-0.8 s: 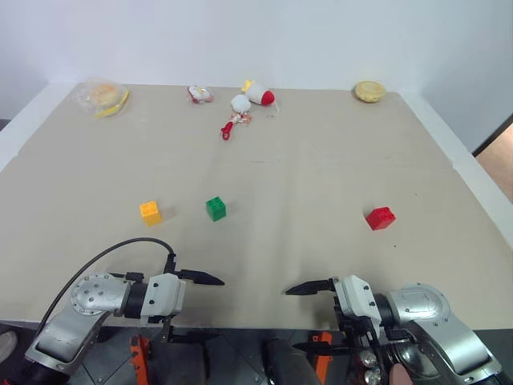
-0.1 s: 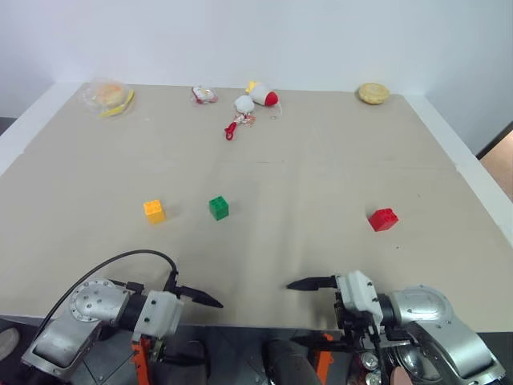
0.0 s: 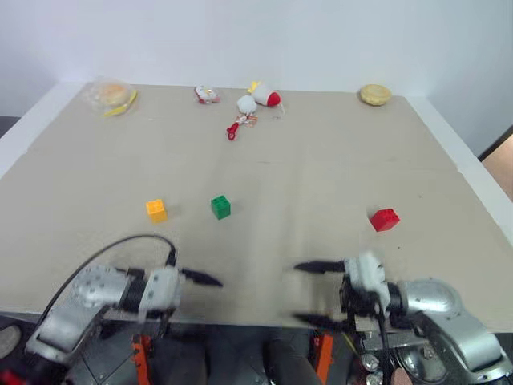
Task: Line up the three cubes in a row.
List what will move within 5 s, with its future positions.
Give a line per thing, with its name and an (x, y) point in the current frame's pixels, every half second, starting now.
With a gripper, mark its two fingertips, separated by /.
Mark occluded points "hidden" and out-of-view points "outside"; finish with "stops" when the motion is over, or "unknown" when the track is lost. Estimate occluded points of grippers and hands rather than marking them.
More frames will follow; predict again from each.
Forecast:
red cube: (384, 220) (384, 220) (384, 220) (383, 217) (316, 241) (314, 253) (313, 257) stops
green cube: (222, 207) (222, 207) (222, 207) (222, 207) (222, 207) (222, 207) (222, 207) (222, 207) (222, 207) (250, 240) (260, 251)
left gripper: (224, 286)/(212, 335) (281, 189)/(301, 224) (307, 180)/(329, 215) (309, 177)/(332, 213) (248, 229)/(253, 269) (245, 224)/(254, 263) (226, 202)/(238, 233) (219, 193)/(232, 217) (226, 200)/(234, 214) (254, 234)/(260, 251) (263, 244)/(268, 263)
right gripper: (293, 267)/(291, 315) (395, 182)/(362, 191) (398, 210)/(368, 212) (388, 211)/(367, 216) (309, 231)/(305, 253) (299, 239)/(303, 274) (282, 216)/(285, 255) (271, 192)/(268, 229) (271, 185)/(265, 221) (304, 210)/(298, 246) (311, 220)/(305, 256)

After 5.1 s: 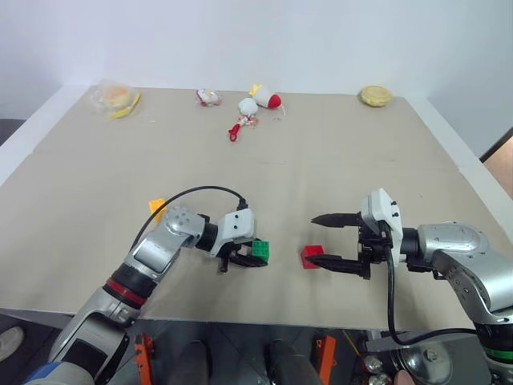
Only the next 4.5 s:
yellow cube: (158, 210) (158, 210) (158, 210) (158, 210) (156, 209) (165, 213) (202, 243) (211, 255) stops
left gripper: (264, 245)/(269, 264) (266, 231)/(269, 265) (188, 185)/(198, 214) (160, 188)/(170, 214) (166, 198)/(173, 217) (179, 210)/(182, 223) (217, 241)/(216, 257) (227, 252)/(224, 270) (235, 243)/(232, 277) (188, 144)/(218, 153)
right gripper: (311, 221)/(305, 257) (308, 213)/(301, 250) (279, 188)/(273, 227) (268, 190)/(265, 230) (272, 189)/(267, 230) (276, 190)/(270, 230) (290, 198)/(285, 239) (296, 200)/(290, 240) (297, 200)/(290, 240) (362, 162)/(331, 173)

